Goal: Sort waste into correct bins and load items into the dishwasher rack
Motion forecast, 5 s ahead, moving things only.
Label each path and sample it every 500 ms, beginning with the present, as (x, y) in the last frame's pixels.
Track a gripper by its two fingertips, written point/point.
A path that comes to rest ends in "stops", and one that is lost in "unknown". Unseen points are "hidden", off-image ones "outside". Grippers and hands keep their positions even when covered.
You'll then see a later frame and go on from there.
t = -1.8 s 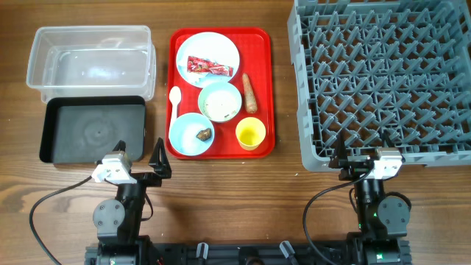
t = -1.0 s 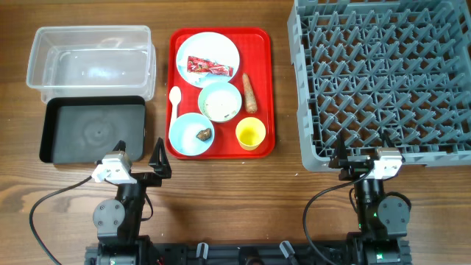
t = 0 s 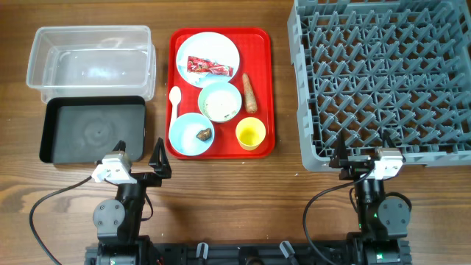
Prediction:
red wrapper: (209, 67) (209, 67) (209, 67) (209, 67) (209, 67) (209, 67) (211, 67) (217, 64) (223, 66) (226, 72) (227, 74)
crumpled white napkin: (206, 60) (206, 60) (206, 60) (206, 60) (206, 60) (206, 60) hidden hidden hidden (158, 37) (122, 49)
robot's left gripper: (123, 141)/(159, 139) (121, 138)/(157, 136) (105, 114)/(148, 112) (122, 28)/(167, 27) (177, 15)/(216, 16) (191, 40)/(224, 37) (193, 63)/(224, 56) (203, 66)/(210, 65) (207, 66)/(207, 66) (167, 24)/(167, 24) (103, 40)/(114, 33)
robot's right gripper: (342, 133)/(383, 133) (337, 132)/(378, 129) (345, 125)/(391, 118) (333, 96)/(377, 86) (308, 105)/(342, 91) (304, 115)/(337, 102) (301, 116)/(332, 106) stops

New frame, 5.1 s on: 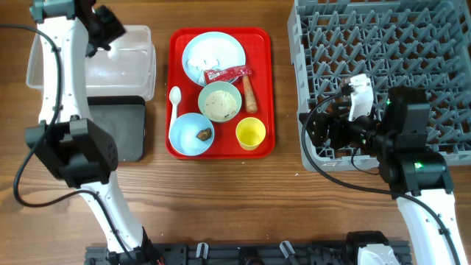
red wrapper: (227, 74) (227, 74) (227, 74) (226, 72) (222, 61) (218, 51) (201, 37) (144, 23) (119, 58) (129, 62) (128, 60)
crumpled white napkin: (113, 52) (119, 57) (124, 62) (128, 66) stops
small white tissue: (203, 65) (203, 65) (203, 65) (203, 65) (205, 68) (206, 69) (195, 64) (144, 53) (105, 79) (104, 80) hidden
robot's left gripper: (97, 49)/(123, 32) (112, 44)/(144, 26) (182, 35)/(216, 40) (201, 60)/(229, 70) (204, 66)/(226, 75) (214, 71)/(214, 71) (208, 52)/(208, 52) (140, 37)/(140, 37) (96, 57)/(129, 41) (121, 52)/(152, 38) (151, 74)/(184, 67)

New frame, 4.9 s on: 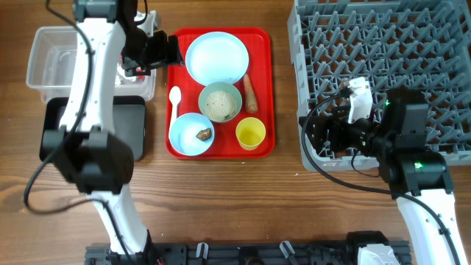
light blue bowl: (191, 134) (191, 134) (191, 134) (191, 134) (187, 140) (162, 138) (132, 136) (115, 130) (106, 110) (94, 102) (96, 94)
brown food scrap: (204, 135) (204, 135) hidden hidden hidden hidden hidden (110, 129) hidden (101, 138) (101, 135)
white spoon: (174, 112) (174, 112) (174, 112) (174, 112) (171, 114) (166, 116) stops
robot's left gripper: (152, 72)/(183, 64) (190, 109)/(218, 110) (194, 133)/(220, 135) (201, 150)/(219, 153) (206, 149)/(209, 149) (201, 144)/(201, 144) (147, 126)/(147, 126) (117, 116)/(117, 116) (108, 101)/(108, 101) (78, 94)/(77, 94) (80, 91)/(80, 91)

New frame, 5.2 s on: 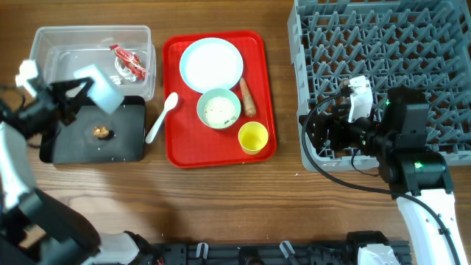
light blue bowl: (100, 88) (177, 13) (214, 40) (222, 58) stops
white spoon: (163, 116) (163, 116) (163, 116) hidden hidden hidden hidden (163, 116) (164, 114) (169, 116) (172, 121)
robot's left gripper: (95, 78)/(95, 78) (192, 15)/(192, 15) (221, 47)/(221, 47) (221, 60)/(231, 65) (199, 58)/(231, 69) (176, 81)/(202, 83) (183, 89)/(183, 89) (169, 89)/(169, 89) (171, 97)/(171, 97) (174, 101)/(174, 101) (184, 110)/(185, 110)

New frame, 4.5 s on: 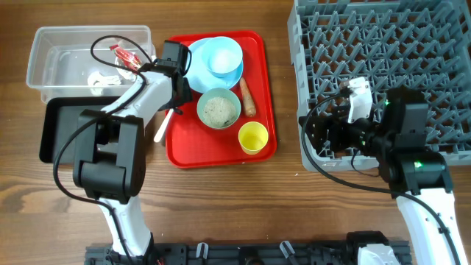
green bowl: (219, 108) (219, 108) (219, 108) (219, 108) (219, 108) (219, 108) (220, 102) (217, 103) (204, 96) (135, 106) (130, 110)
white rice: (219, 111) (219, 111) (219, 111) (219, 111) (219, 111) (219, 111) (220, 105) (217, 107) (204, 99) (136, 110) (126, 113)
white spoon: (169, 116) (172, 121) (176, 127) stops
robot's left gripper: (174, 101)/(174, 101) (184, 110)/(185, 110) (182, 100)/(192, 98) (182, 80)/(210, 78) (230, 85)/(249, 88) (239, 99)/(250, 101) (241, 105)/(242, 106) (238, 107)/(238, 107) (222, 93)/(222, 93) (155, 95)/(155, 95) (137, 97)/(137, 97)

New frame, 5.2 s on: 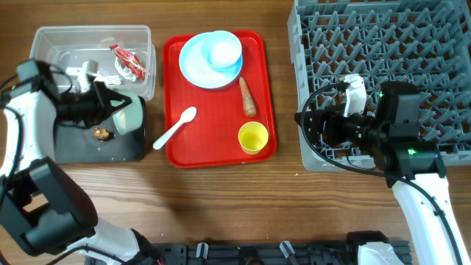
green bowl: (127, 113) (124, 107) (121, 102) (118, 99) (115, 97) (128, 98) (174, 102) (221, 106) stops
white rice: (123, 116) (121, 122) (118, 129) stops
robot's left gripper: (131, 101)/(131, 101) (117, 101)/(117, 101) (116, 94)/(116, 94) (93, 93)/(93, 93) (93, 93)/(93, 93) (136, 86)/(136, 86) (223, 101)/(223, 101) (241, 113)/(243, 114) (237, 106)/(249, 110) (206, 81)/(230, 84) (164, 108)/(193, 106)
robot's right gripper: (296, 116)/(325, 110) (296, 116)/(325, 110) (296, 118)/(324, 112) (296, 118)/(324, 112) (296, 118)/(324, 112) (296, 118)/(324, 112) (296, 118)/(324, 113) (296, 118)/(324, 113) (296, 118)/(324, 112) (297, 111)/(325, 110) (282, 103)/(307, 103)

